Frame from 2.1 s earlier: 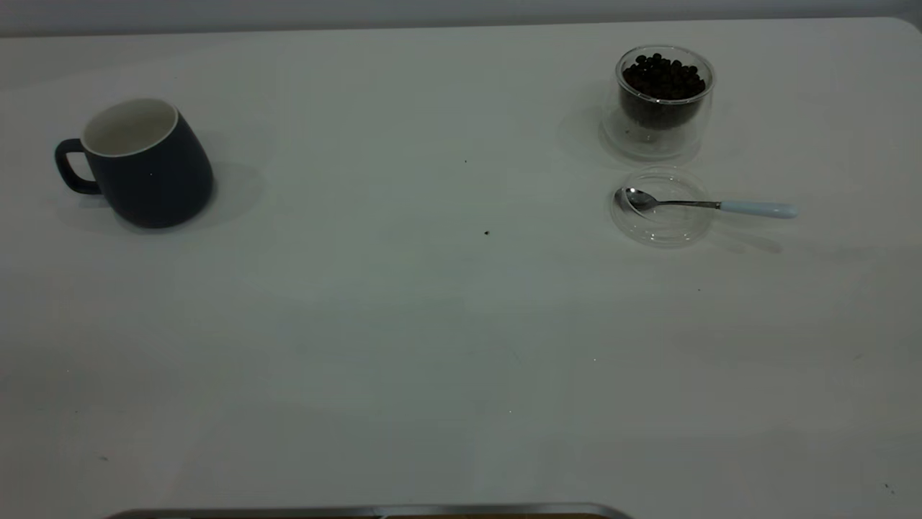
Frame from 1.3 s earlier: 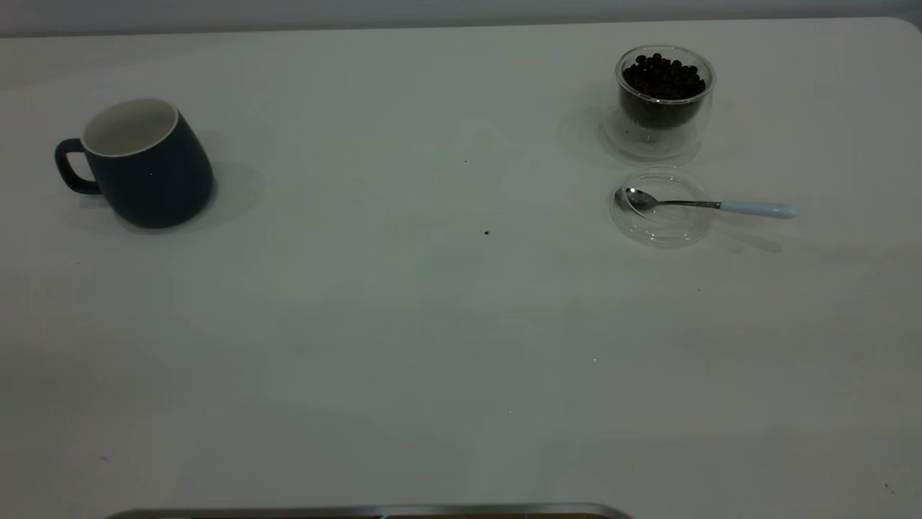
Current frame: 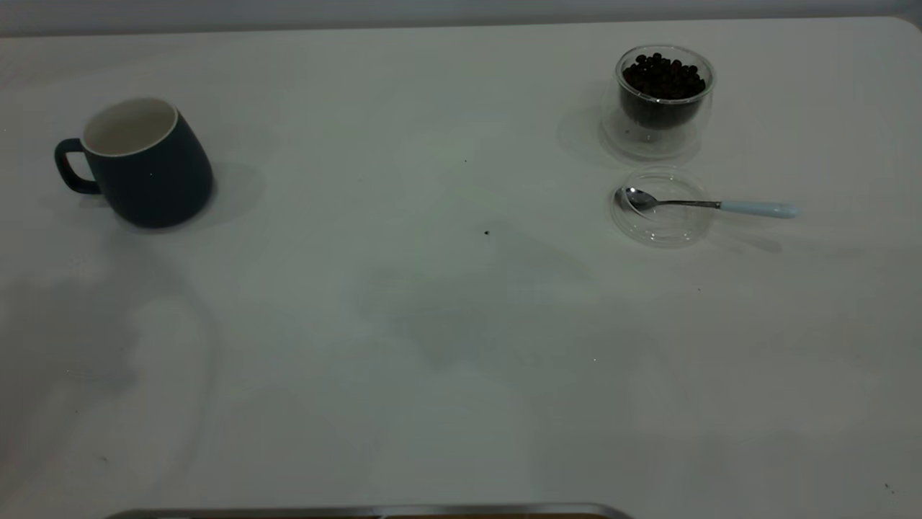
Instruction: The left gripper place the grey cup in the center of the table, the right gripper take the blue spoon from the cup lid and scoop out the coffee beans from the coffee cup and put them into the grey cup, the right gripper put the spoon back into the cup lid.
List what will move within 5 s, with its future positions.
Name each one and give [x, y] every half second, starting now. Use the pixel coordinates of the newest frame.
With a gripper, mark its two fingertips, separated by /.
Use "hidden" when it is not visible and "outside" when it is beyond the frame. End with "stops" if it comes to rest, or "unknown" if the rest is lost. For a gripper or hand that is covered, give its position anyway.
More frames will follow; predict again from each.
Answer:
dark grey mug: [144, 163] [144, 163] [145, 162] [147, 162] [189, 159] [290, 151] [392, 144] [457, 140] stops
robot's left gripper: outside outside/[24, 44] [60, 41]/[61, 94] [105, 91]/[101, 141] [143, 105]/[141, 154] [307, 103]/[307, 155] [447, 82]/[460, 137] outside outside outside outside

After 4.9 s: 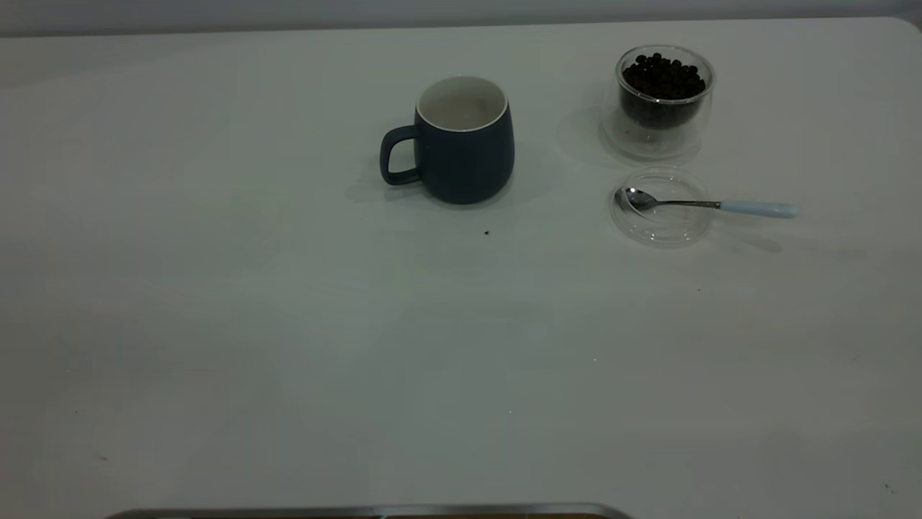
robot's right gripper: outside outside outside outside outside outside outside outside [832, 17]/[898, 82] [779, 129]/[828, 194] [753, 207]/[797, 267]

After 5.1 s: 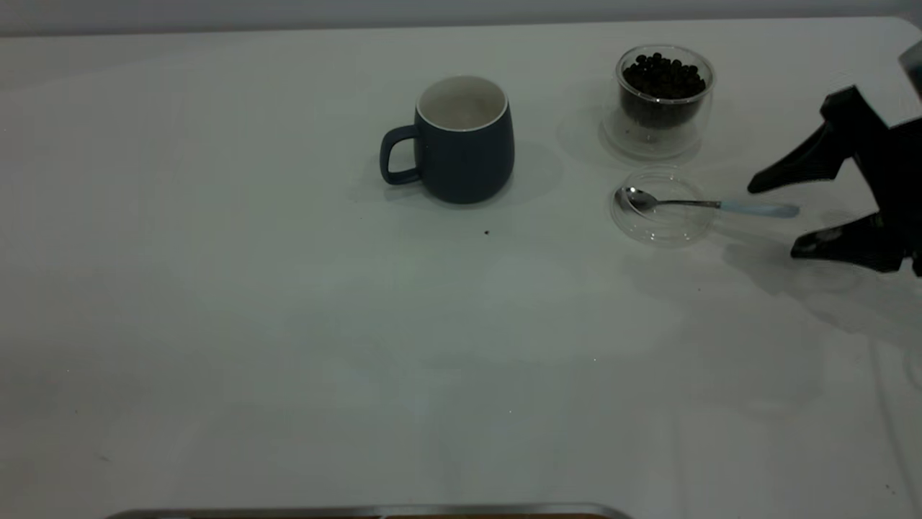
blue-handled spoon: [709, 205] [709, 205] [707, 203] [704, 194] [714, 170] [740, 95] [758, 28] [740, 54] [722, 79] stops
robot's right gripper: [750, 219]/[793, 278] [724, 225]/[758, 278] [726, 229]/[746, 258] [728, 225]/[736, 237] [747, 219]/[753, 226] [783, 100]/[789, 106] [798, 60]/[805, 64] [765, 86]/[772, 88] [745, 111]/[753, 116] [764, 95]/[769, 102] [765, 96]/[770, 103]

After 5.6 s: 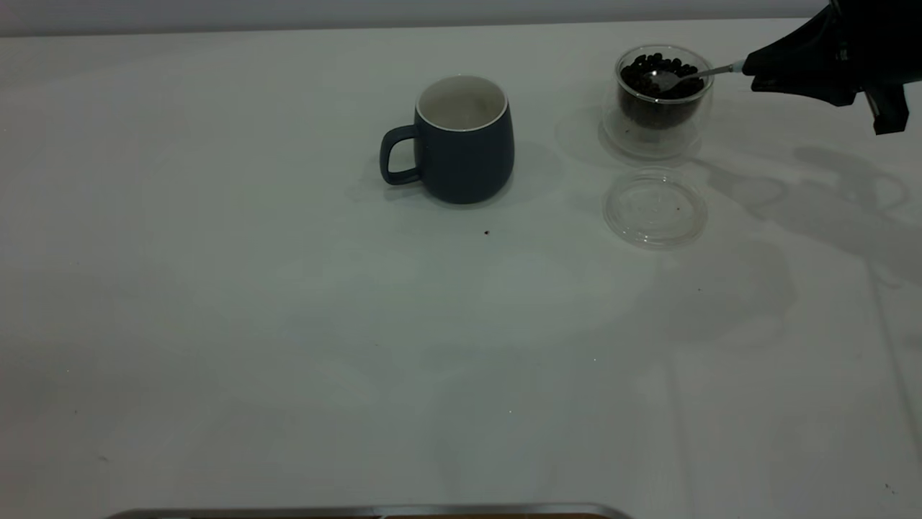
blue-handled spoon: [725, 69] [716, 81] [720, 69] [729, 42] [661, 47] [550, 67] [538, 64] [554, 62] [671, 75] [758, 166] [717, 191]
spoonful of coffee beans: [647, 81] [644, 84] [650, 70] [657, 42] [586, 47] [474, 73] [463, 80] hidden hidden hidden hidden
robot's right gripper: [746, 97]/[751, 106] [739, 111]/[743, 121] [743, 98]/[746, 109] [765, 77]/[766, 89] [691, 65]/[692, 77] [576, 110]/[579, 121] [566, 99]/[571, 103] [572, 95]/[577, 97] [762, 135]/[767, 145] [787, 208]/[791, 218] [736, 229]/[740, 238]

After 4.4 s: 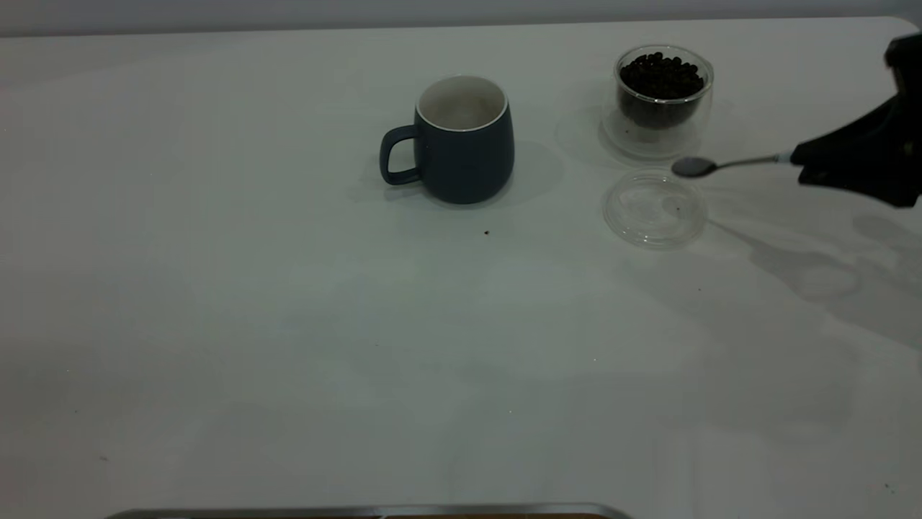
blue-handled spoon: [761, 160] [724, 191] [690, 192] [691, 197] [693, 205] stops
robot's right gripper: [792, 198]/[797, 209] [745, 229]/[749, 239] [713, 225]/[718, 233] [705, 210]/[731, 255] [720, 250]/[761, 299] [827, 77]/[882, 125] outside outside outside outside outside

